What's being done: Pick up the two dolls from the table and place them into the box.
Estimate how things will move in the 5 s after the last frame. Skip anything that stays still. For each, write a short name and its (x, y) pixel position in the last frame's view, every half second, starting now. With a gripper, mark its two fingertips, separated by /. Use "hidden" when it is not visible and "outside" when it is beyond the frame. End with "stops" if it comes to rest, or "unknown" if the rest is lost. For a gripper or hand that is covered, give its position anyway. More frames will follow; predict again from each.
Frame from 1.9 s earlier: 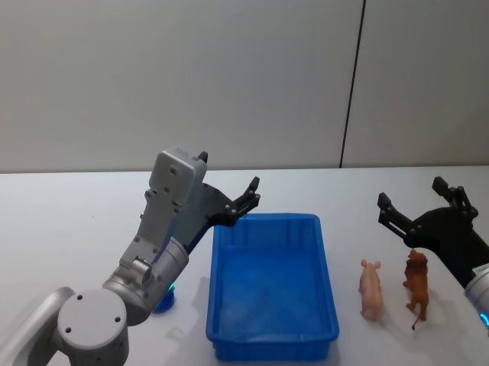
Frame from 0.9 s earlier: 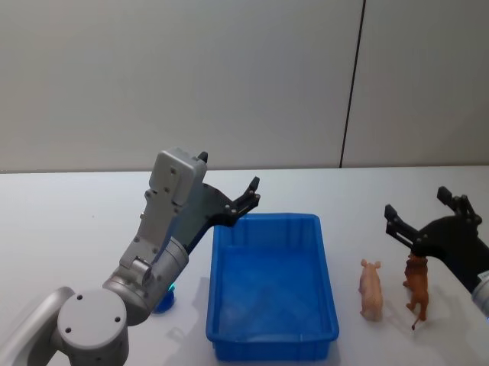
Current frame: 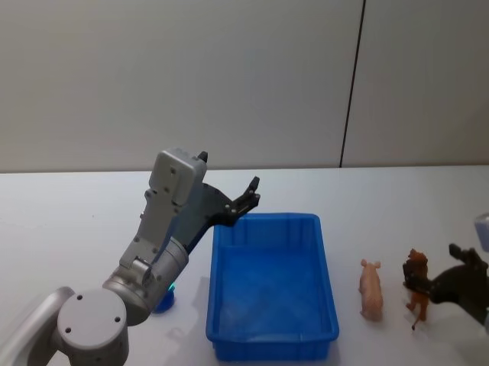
brown toy lion: (417, 283) (417, 283) (417, 283) (412, 278) (409, 259) (409, 221) (372, 198) (319, 221) (282, 293) (260, 313) (260, 313)
robot's right gripper: (406, 270)/(449, 251) (399, 295)/(440, 277) (397, 302)/(435, 288) (405, 297)/(424, 290) (409, 278)/(422, 274) (408, 239)/(421, 233) (375, 211)/(388, 203) (319, 230)/(329, 221) (285, 260)/(306, 238) (310, 259)/(345, 228) (348, 285)/(385, 258)

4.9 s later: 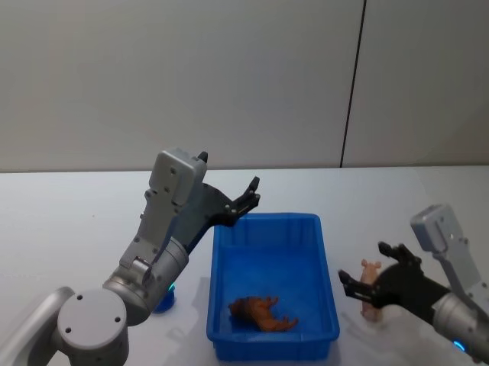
pink toy pig: (371, 290) (371, 290) (371, 290) (374, 287) (381, 280) (376, 261) (347, 244) (305, 249) (297, 282) (290, 308) (290, 308)
robot's right gripper: (342, 277)/(379, 250) (360, 310)/(397, 284) (355, 318)/(392, 294) (361, 308)/(388, 294) (378, 299)/(393, 292) (377, 281)/(393, 273) (351, 262)/(366, 252) (301, 268)/(315, 255) (281, 276)/(311, 246) (311, 268)/(346, 237) (342, 269)/(379, 239)

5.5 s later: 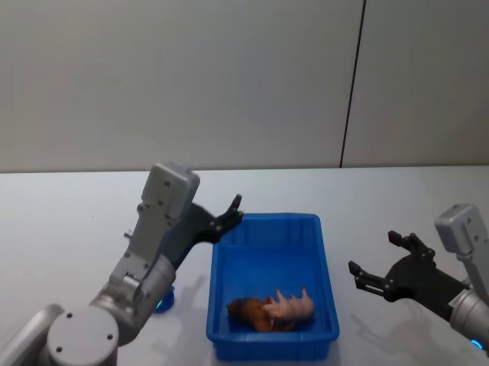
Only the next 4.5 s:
round blue toy: (160, 297) (160, 297) (160, 297) (160, 297) (160, 297) (160, 297) (160, 297) (158, 294) (172, 256) (198, 219)
robot's left gripper: (186, 173)/(236, 197) (147, 216)/(198, 235) (138, 246)/(186, 263) (137, 263)/(182, 279) (135, 273)/(179, 287) (140, 277)/(180, 291) (149, 282)/(174, 291) (153, 282)/(173, 290) (170, 242)/(182, 248) (198, 203)/(207, 208)

